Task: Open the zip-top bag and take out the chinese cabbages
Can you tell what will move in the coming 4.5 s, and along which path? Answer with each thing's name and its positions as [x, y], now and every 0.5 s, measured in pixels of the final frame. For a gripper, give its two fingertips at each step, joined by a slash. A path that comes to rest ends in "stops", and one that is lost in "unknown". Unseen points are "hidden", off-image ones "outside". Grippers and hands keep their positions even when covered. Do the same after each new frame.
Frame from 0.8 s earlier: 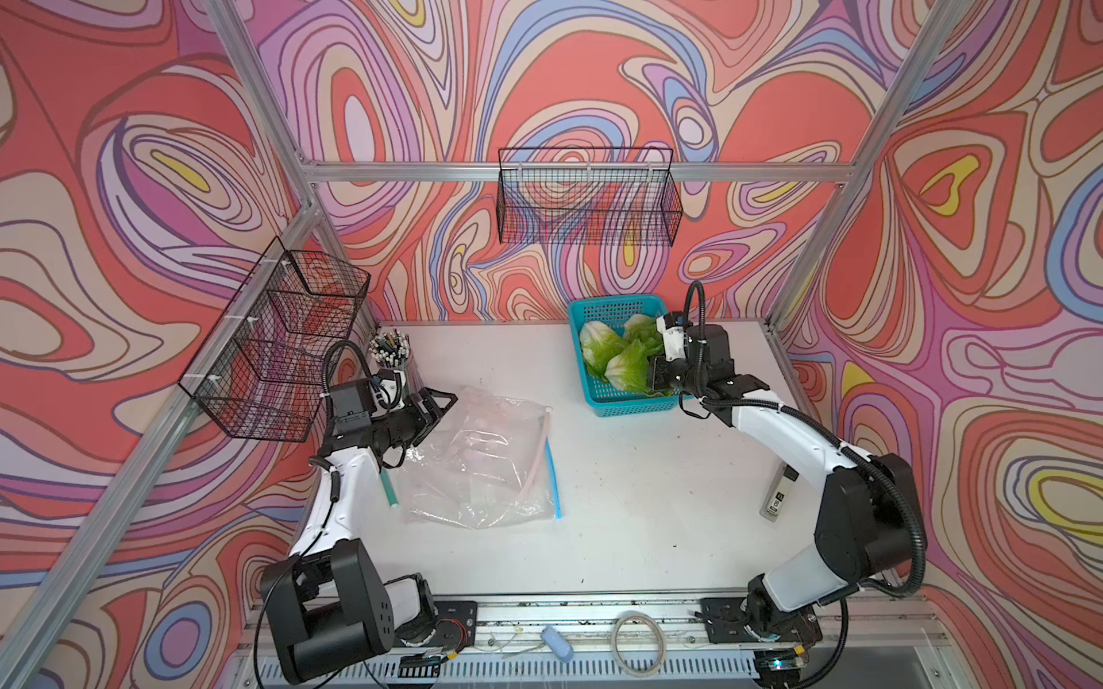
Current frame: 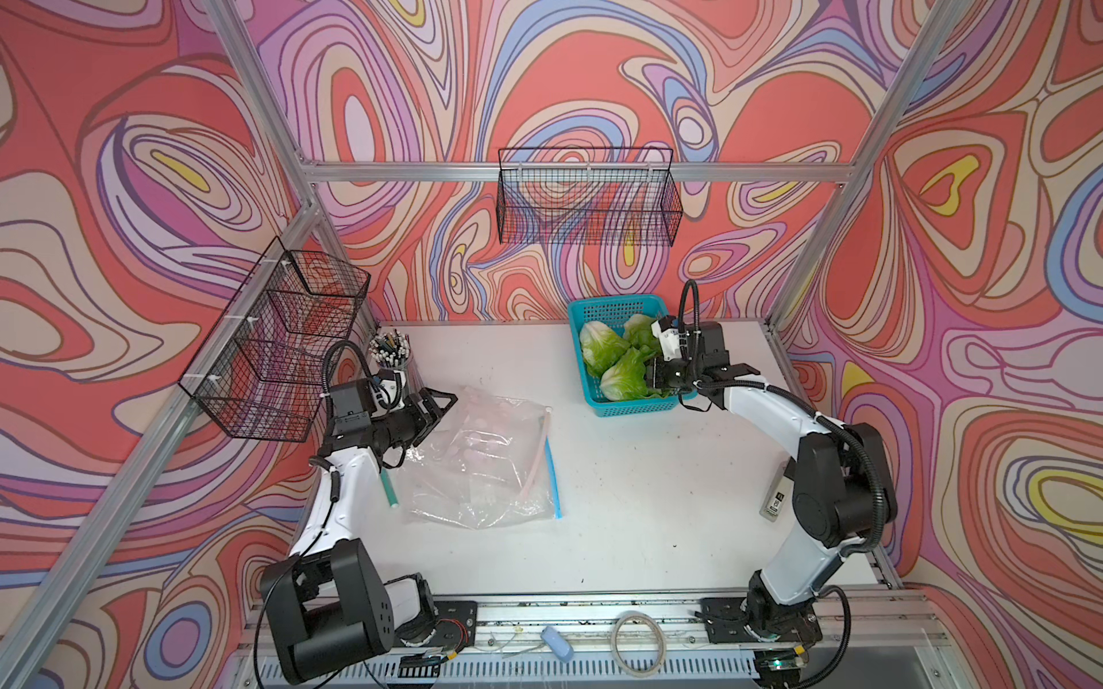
robot's left gripper: [440, 417]/[455, 398] [440, 417]/[455, 398] [440, 417]/[455, 398] [439, 418]/[455, 399] [438, 417]/[454, 399] [425, 415]/[446, 397] [393, 410]/[428, 388] [403, 412]/[448, 401] [419, 426]/[461, 424] [419, 416]/[461, 413]
robot's right gripper: [637, 369]/[637, 369] [639, 370]/[639, 370] [639, 376]/[647, 376] [645, 375]/[668, 376] [661, 368]/[688, 368] [680, 346]/[722, 345] [689, 359]/[732, 360] [689, 403]/[729, 404] [689, 410]/[730, 411] [694, 396]/[733, 398]

